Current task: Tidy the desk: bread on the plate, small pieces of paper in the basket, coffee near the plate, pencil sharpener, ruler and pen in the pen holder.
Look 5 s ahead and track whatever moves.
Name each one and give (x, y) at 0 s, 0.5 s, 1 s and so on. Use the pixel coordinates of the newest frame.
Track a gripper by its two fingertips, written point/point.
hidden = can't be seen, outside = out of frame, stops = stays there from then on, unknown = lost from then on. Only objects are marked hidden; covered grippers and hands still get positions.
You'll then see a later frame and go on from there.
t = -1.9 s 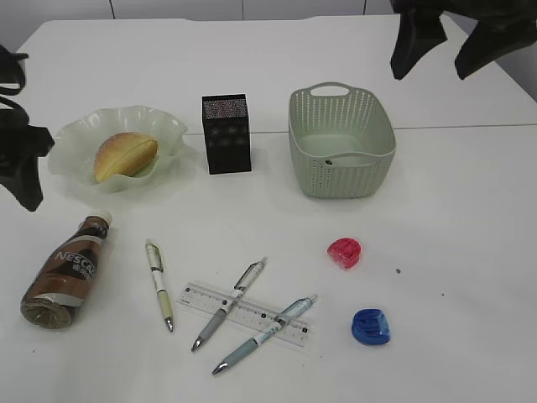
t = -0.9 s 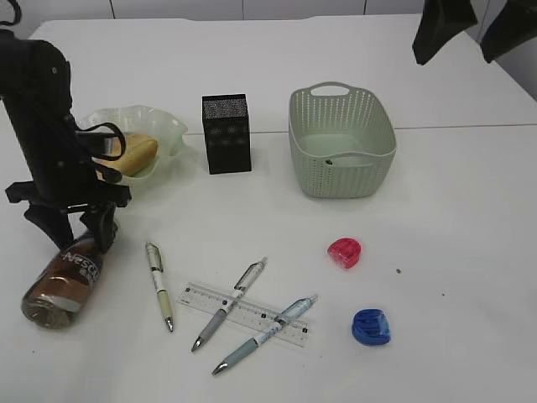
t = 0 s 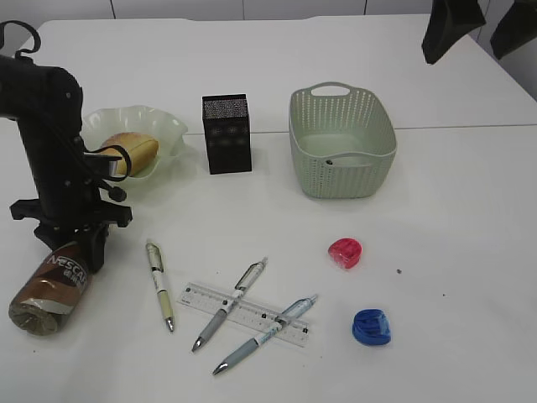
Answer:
brown Nescafe coffee bottle: (57, 278) (46, 238) (28, 171) (45, 183) (62, 194) (77, 203) stops
robot's left gripper: (75, 265)/(94, 267) (67, 219)/(87, 220) (38, 147)/(59, 148) (53, 146)/(73, 147) (73, 178)/(91, 179) (74, 178)/(97, 179) (65, 156)/(103, 159) (21, 119)/(63, 122) outside outside outside
robot's right gripper: (433, 54)/(491, 49) (433, 54)/(492, 49) (442, 53)/(500, 46) (454, 51)/(513, 41) (460, 50)/(519, 38) (463, 50)/(522, 38) (464, 50)/(523, 37) (455, 52)/(514, 42) (433, 102)/(492, 97) (418, 253)/(477, 256) (355, 309)/(411, 310)

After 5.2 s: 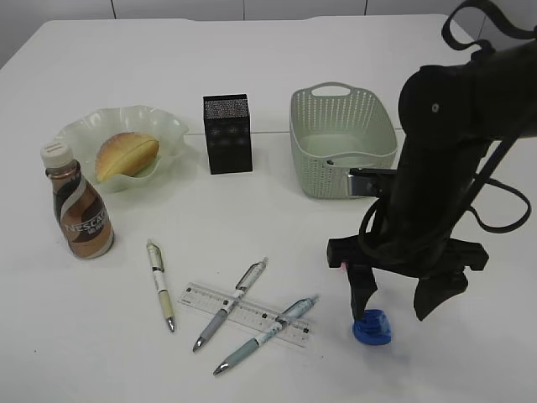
blue pencil sharpener: (371, 327) (371, 327) (371, 327) (371, 327) (371, 327) (375, 328) (368, 291) (331, 192) hidden hidden hidden
robot's right gripper: (358, 316)/(413, 315) (355, 328)/(407, 327) (350, 327)/(401, 326) (351, 337)/(402, 335) (350, 338)/(401, 337) (358, 338)/(393, 336) (352, 313)/(382, 311) (312, 199)/(336, 191) (254, 88)/(278, 85) (226, 71)/(249, 68) (201, 66)/(224, 61)

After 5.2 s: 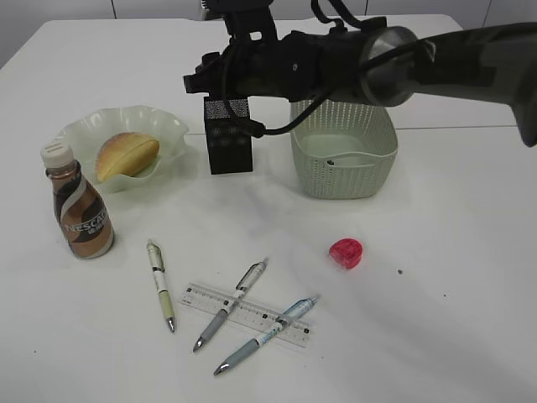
robot's right gripper: (202, 76)/(225, 71) (202, 76)/(224, 70) (203, 81)/(225, 76) (203, 74)/(225, 69) (213, 70)/(234, 65) (213, 62)/(235, 58) (212, 58)/(236, 53) (212, 56)/(236, 51) (210, 55)/(238, 50) (210, 55)/(238, 49) (208, 45)/(236, 37)

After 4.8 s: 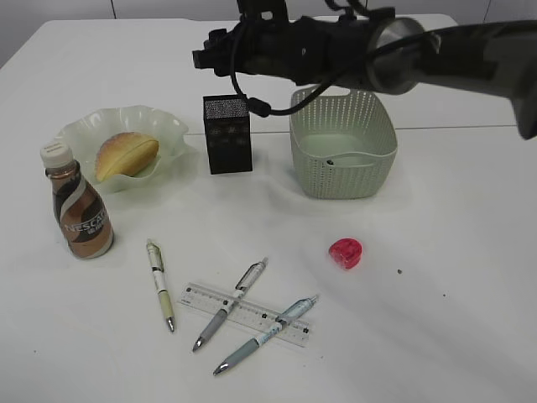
robot's right gripper: (208, 50)/(236, 45) (232, 75)/(258, 60) (280, 162)/(305, 147) (314, 224)/(339, 209) (342, 230)/(366, 215) (336, 229)/(360, 215) (337, 227)/(361, 212) (332, 242)/(362, 223) (332, 255)/(361, 235) (330, 267)/(358, 246) (330, 270)/(358, 249)

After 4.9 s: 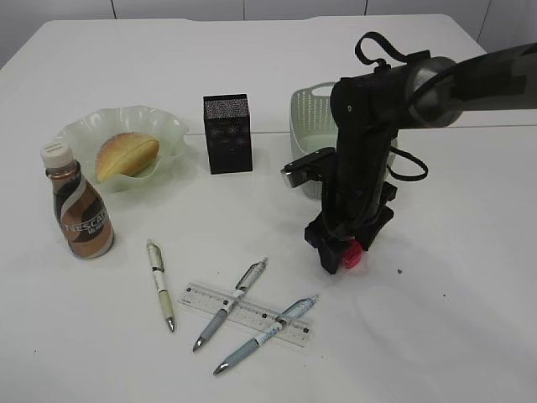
pink pencil sharpener: (347, 254) (330, 221) (314, 189) (298, 159) (282, 133) (274, 118) hidden hidden hidden hidden (232, 63)
robot's right gripper: (330, 270)/(358, 249) (338, 267)/(355, 254) (312, 218)/(329, 207) (281, 169)/(298, 159) (269, 153)/(286, 144) (253, 87)/(271, 77) (239, 51)/(259, 44) (228, 51)/(248, 48) (226, 64)/(245, 64) (223, 67)/(242, 67) (225, 62)/(243, 64)

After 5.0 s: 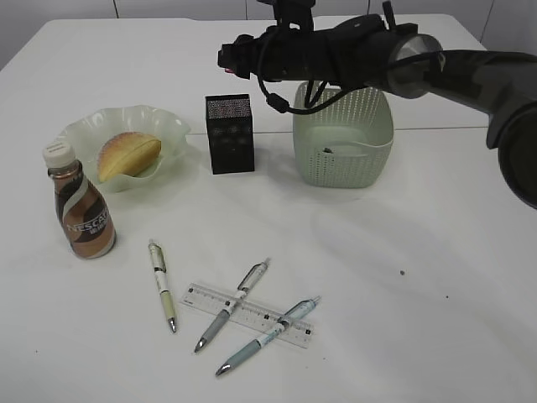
pink pencil sharpener: (232, 63) (232, 73) (231, 81) (234, 79) (235, 80) hidden hidden hidden hidden hidden hidden
robot's right gripper: (225, 62)/(243, 64) (222, 74)/(239, 79) (220, 79)/(237, 84) (225, 75)/(242, 80) (224, 78)/(242, 82) (223, 78)/(242, 83) (225, 77)/(246, 83) (215, 65)/(234, 71) (226, 63)/(239, 68) (283, 78)/(306, 83) (321, 60)/(349, 64)

